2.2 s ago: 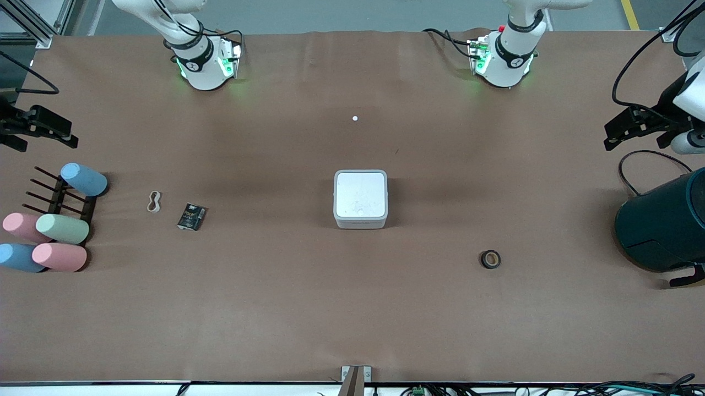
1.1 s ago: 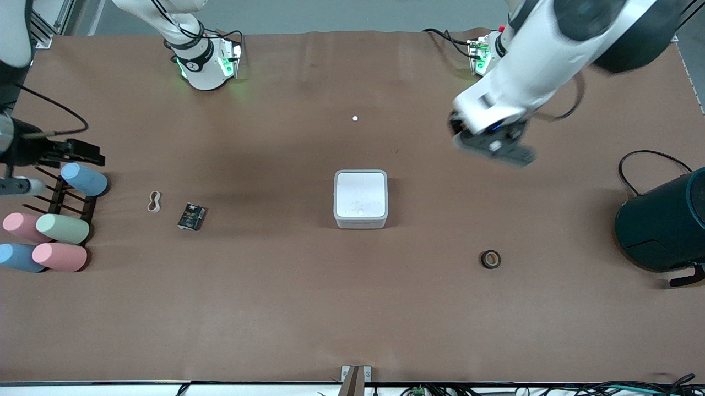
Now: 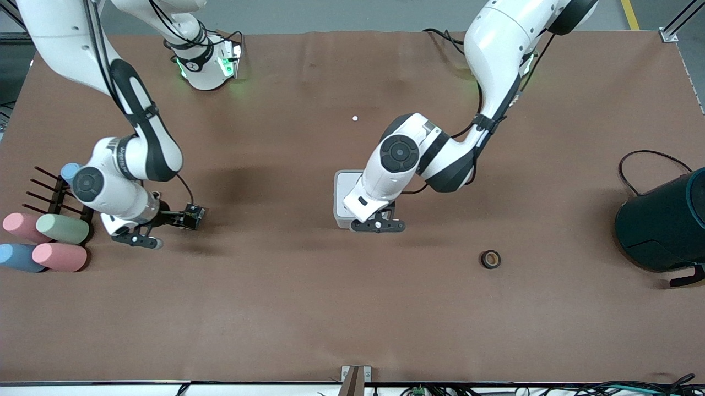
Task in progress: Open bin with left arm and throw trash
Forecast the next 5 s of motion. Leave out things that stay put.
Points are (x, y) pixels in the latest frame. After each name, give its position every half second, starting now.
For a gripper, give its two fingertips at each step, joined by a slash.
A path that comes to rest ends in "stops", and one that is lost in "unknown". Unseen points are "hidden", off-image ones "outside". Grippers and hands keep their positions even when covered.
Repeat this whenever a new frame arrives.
small black packet: (192, 217) (192, 217) (201, 219) (266, 215) (332, 198) (347, 194) stops
robot's left gripper: (363, 214)/(363, 214) (360, 211)/(360, 211) (418, 220)/(419, 220) (484, 247)/(505, 251) (489, 257)/(520, 266) (480, 258)/(509, 267) (482, 260)/(500, 265) (441, 241)/(458, 244) (375, 209)/(392, 209) (371, 208)/(390, 207) (373, 214)/(405, 210)
robot's right gripper: (166, 222)/(192, 227) (185, 214)/(206, 218) (195, 212)/(204, 215) (268, 214)/(277, 218) (340, 194)/(349, 196) (342, 195)/(353, 197) (335, 192)/(365, 196) (252, 216)/(280, 231) (152, 217)/(179, 227) (128, 210)/(156, 212) (149, 198)/(165, 199)

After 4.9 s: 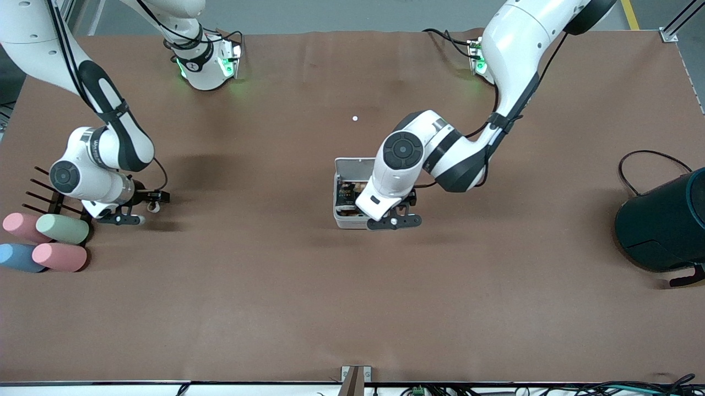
white looped band: (154, 201) (161, 203) (240, 214) (321, 204) (346, 202) stops
robot's left gripper: (367, 210)/(399, 207) (450, 223)/(487, 217) (554, 178)/(600, 178) (598, 151)/(649, 151) (612, 156)/(662, 155) (620, 145)/(670, 144) stops
robot's right gripper: (146, 199)/(166, 200) (163, 201)/(165, 202) (242, 217)/(244, 217) (336, 197)/(338, 198) (345, 195)/(351, 199) (341, 183)/(366, 197) (294, 201)/(318, 222) (148, 157)/(180, 177) (60, 105)/(104, 108) (63, 95)/(109, 95) (51, 99)/(98, 101)

